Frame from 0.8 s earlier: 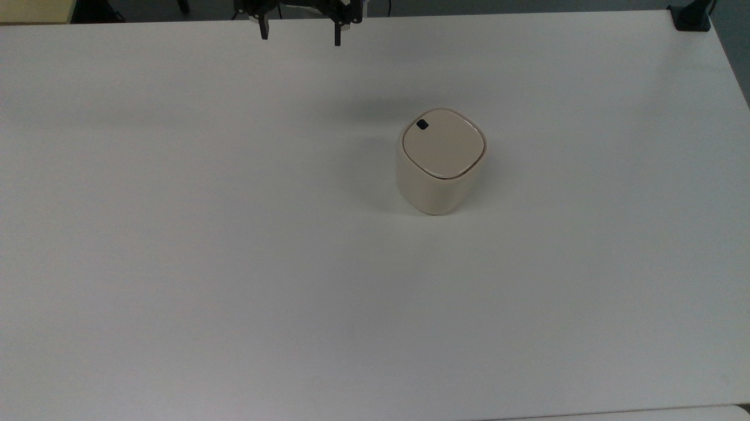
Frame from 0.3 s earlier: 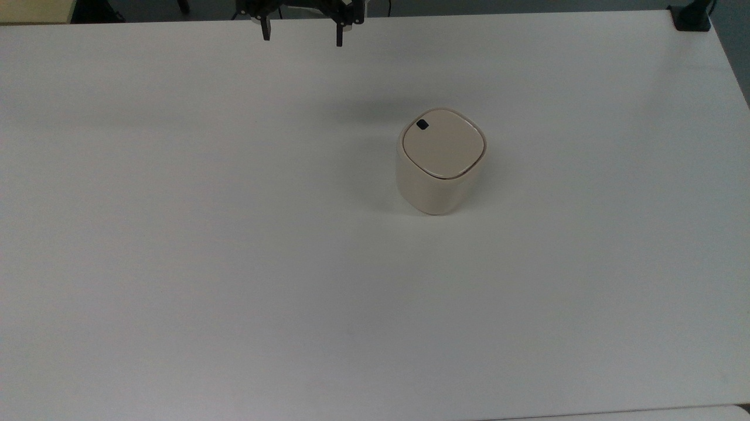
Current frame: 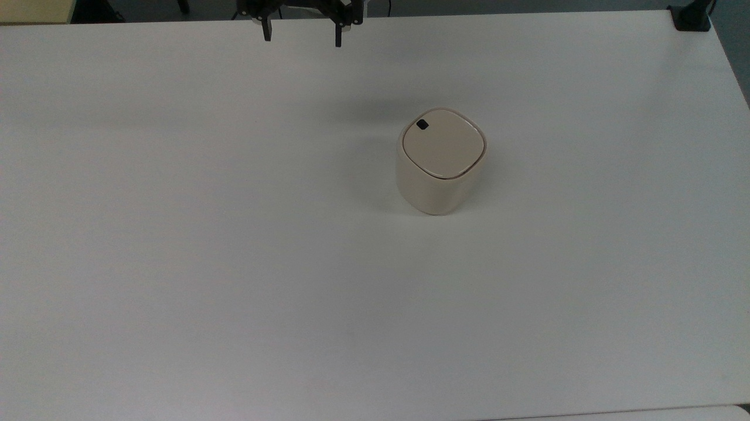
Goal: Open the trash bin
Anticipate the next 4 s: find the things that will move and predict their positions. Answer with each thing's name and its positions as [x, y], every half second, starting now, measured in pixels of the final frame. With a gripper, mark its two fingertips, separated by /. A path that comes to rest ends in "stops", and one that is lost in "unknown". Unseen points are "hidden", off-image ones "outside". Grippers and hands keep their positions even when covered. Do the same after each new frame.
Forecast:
gripper: [273, 38]/[336, 43] [298, 47]/[313, 48] [344, 70]/[345, 70] [389, 107]/[390, 107] [418, 127]/[418, 127] [426, 133]/[426, 133] [412, 124]/[412, 124] [323, 55]/[325, 55] [267, 12]/[273, 12]

